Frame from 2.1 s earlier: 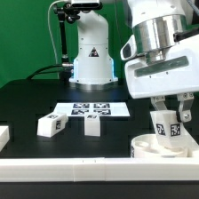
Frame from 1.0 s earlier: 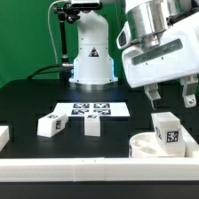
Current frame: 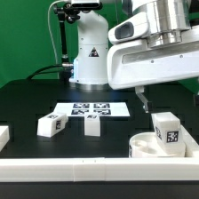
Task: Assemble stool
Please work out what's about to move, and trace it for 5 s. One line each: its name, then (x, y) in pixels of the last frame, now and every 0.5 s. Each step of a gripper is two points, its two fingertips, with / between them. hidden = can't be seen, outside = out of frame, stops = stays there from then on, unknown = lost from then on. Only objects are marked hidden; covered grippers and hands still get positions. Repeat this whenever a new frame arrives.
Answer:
white stool leg: (168, 133) (168, 133) (168, 133) (168, 133) (168, 133) (168, 134) (169, 134) (170, 134) (171, 134) (173, 134) (175, 134)
gripper: (154, 112)/(194, 106) (146, 112)/(179, 107) (156, 115)/(177, 110) (165, 118)/(172, 113) (175, 123)/(167, 118) (176, 126)/(165, 120) (173, 124)/(168, 121) (168, 124)/(173, 121) (166, 124)/(180, 122) (165, 124)/(183, 122) (165, 124)/(186, 123)

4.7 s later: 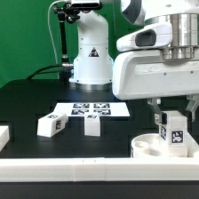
white stool leg: (174, 134) (175, 134) (176, 135) (177, 135) stops
gripper: (165, 124)/(185, 122) (165, 124)/(186, 123) (167, 123)/(186, 124) (170, 122)/(184, 124) (173, 122)/(183, 124) (171, 116)/(196, 119) (167, 117)/outside (162, 118)/outside (159, 119)/(197, 113) (163, 121)/(194, 114) (172, 118)/(185, 112)

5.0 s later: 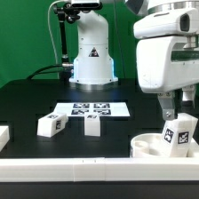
white stool leg: (178, 136) (178, 136) (177, 136) (177, 135) (176, 134) (169, 133) (168, 134) (167, 134) (166, 134) (159, 134) (154, 135)
gripper: (172, 118)/(185, 112) (178, 119)/(175, 113) (188, 123)/(169, 117) (185, 133)/(166, 126) (180, 131)/(170, 127) (167, 132)/(167, 127) (161, 132)/(169, 128) (156, 132)/(172, 129) (156, 131)/(176, 130) (149, 132)/(170, 132) (143, 131)/(169, 132)

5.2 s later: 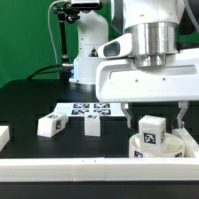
gripper: (136, 127)/(173, 127) (109, 116)/(144, 116) (109, 116)/(145, 116) (84, 119)/(117, 118) (89, 119)/(122, 117) (79, 117)/(110, 115) (77, 118)/(107, 117) (72, 119)/(102, 119) (74, 119)/(103, 120) (76, 124)/(105, 125) (78, 127)/(105, 128)

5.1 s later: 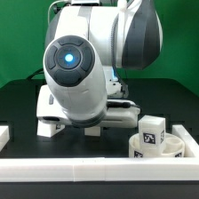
white stool leg: (92, 124) (92, 124) (106, 100) (118, 90) (132, 92) (151, 94) (168, 97) (179, 99) (181, 101) (184, 107) (182, 109)
gripper: (81, 127)/(102, 128) (85, 126)/(100, 127) (104, 96)/(119, 97) (110, 93)/(126, 94) (130, 91)/(147, 93) (142, 95)/(161, 95) (165, 95)/(184, 94) (173, 98)/(191, 97) (173, 99)/(191, 98) (176, 103)/(195, 103) (175, 105)/(193, 105)

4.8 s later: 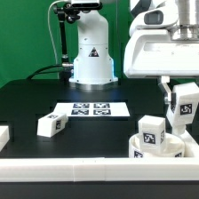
white stool leg: (183, 107) (180, 112) (180, 115) (180, 117) (180, 119) (180, 121) stops
gripper: (176, 103)/(194, 103) (174, 108)/(192, 108) (174, 111)/(192, 111) (173, 111)/(190, 111) (171, 114)/(188, 114) (172, 117)/(189, 117) (171, 116)/(188, 116) (164, 116)/(195, 117) (164, 106)/(197, 107) (161, 99)/(196, 100) (161, 99)/(196, 100)

